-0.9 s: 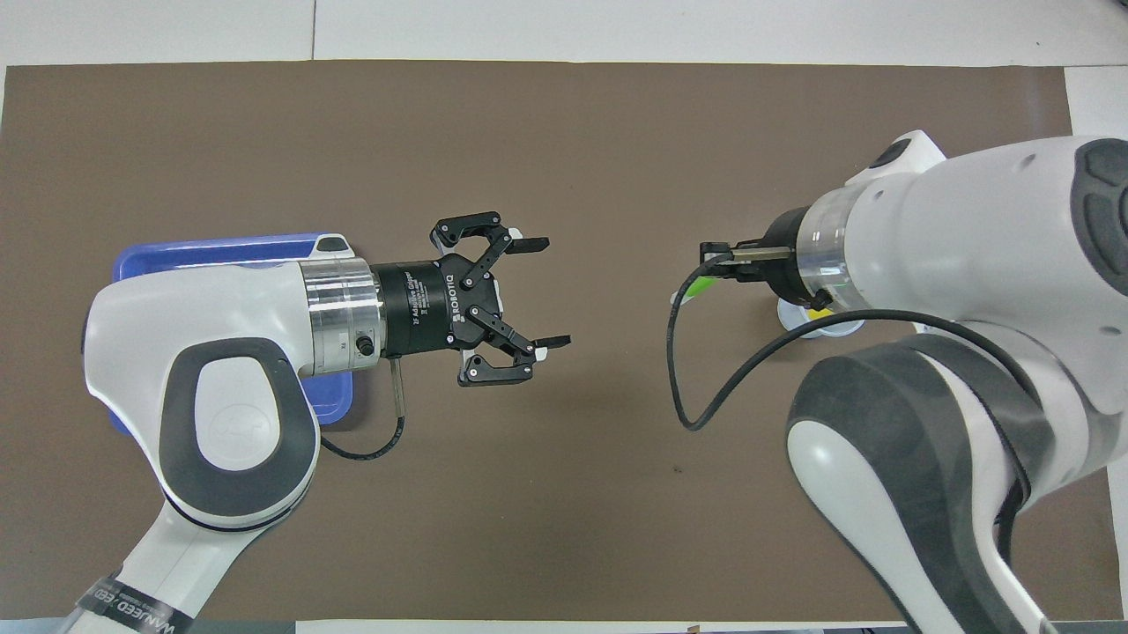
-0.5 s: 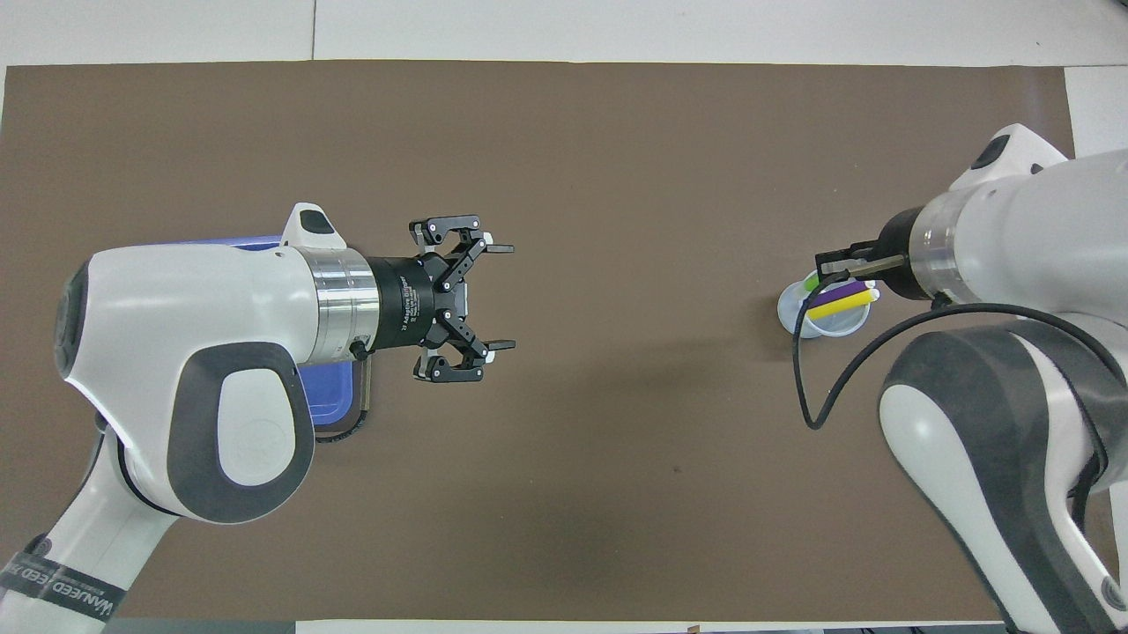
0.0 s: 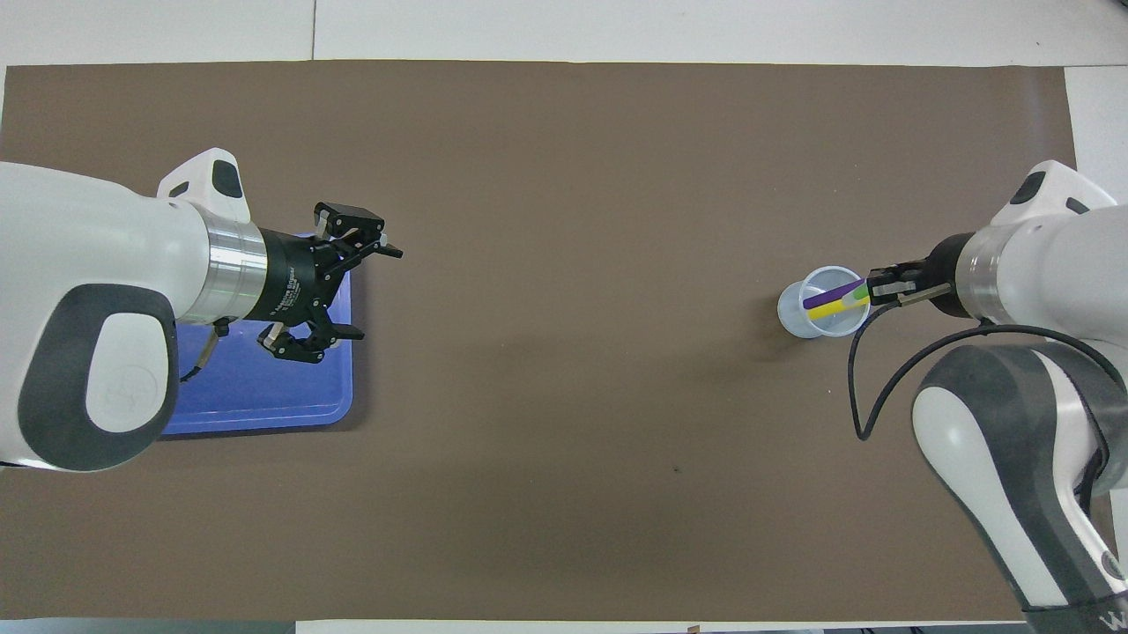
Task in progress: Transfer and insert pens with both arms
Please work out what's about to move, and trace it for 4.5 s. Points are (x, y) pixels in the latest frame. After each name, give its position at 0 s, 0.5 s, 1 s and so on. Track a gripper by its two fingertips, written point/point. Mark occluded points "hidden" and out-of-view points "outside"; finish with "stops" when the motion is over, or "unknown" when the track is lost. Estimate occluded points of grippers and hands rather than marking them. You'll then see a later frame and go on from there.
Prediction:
green pen: (860, 294) (849, 299) (838, 304) stops
robot's left gripper: (397, 252)/(364, 327) (298, 264)/(222, 312) (159, 291)/(52, 308) (173, 305)/(73, 313) (197, 291)/(101, 297) (189, 285)/(91, 290) stops
robot's right gripper: (895, 274)/(880, 278) (879, 274)/(865, 278) (873, 275)/(850, 280) (897, 260)/(830, 275) (936, 231)/(859, 247) (1024, 215)/(933, 230) (1059, 240)/(961, 250) (1042, 274)/(941, 278) (1052, 271)/(951, 273) (1051, 275)/(950, 276)

